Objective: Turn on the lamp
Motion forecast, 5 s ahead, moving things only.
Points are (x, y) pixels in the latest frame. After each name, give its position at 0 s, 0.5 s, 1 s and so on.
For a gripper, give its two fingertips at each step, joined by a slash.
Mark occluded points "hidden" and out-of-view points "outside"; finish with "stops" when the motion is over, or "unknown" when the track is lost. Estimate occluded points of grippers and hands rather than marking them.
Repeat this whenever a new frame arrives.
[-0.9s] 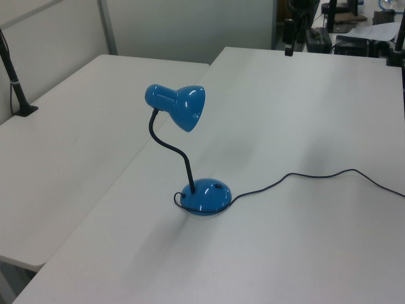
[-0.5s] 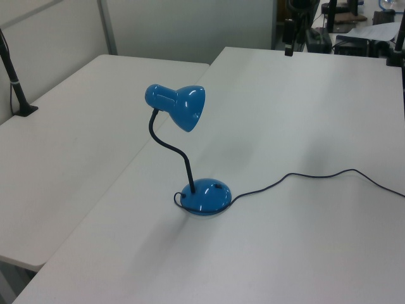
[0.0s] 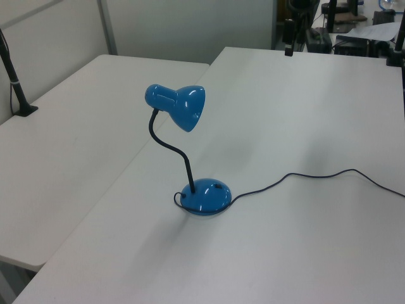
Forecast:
gripper: (300, 43)/(289, 55) (299, 48)/(292, 57) (296, 56)/(296, 56) (286, 73)/(286, 73) (247, 137)/(247, 137) (230, 162)/(230, 162) (222, 178)/(223, 178) (217, 181)/(217, 181) (217, 182)/(217, 182) (217, 185)/(218, 185) (217, 186)/(217, 186)

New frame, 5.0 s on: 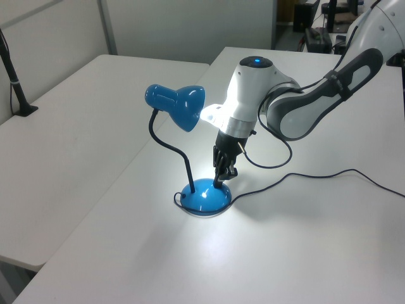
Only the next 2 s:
gripper: (217, 186)/(217, 186) (219, 175)/(219, 176) (265, 124)/(265, 124) (295, 63)/(294, 63) (300, 55)/(292, 65)

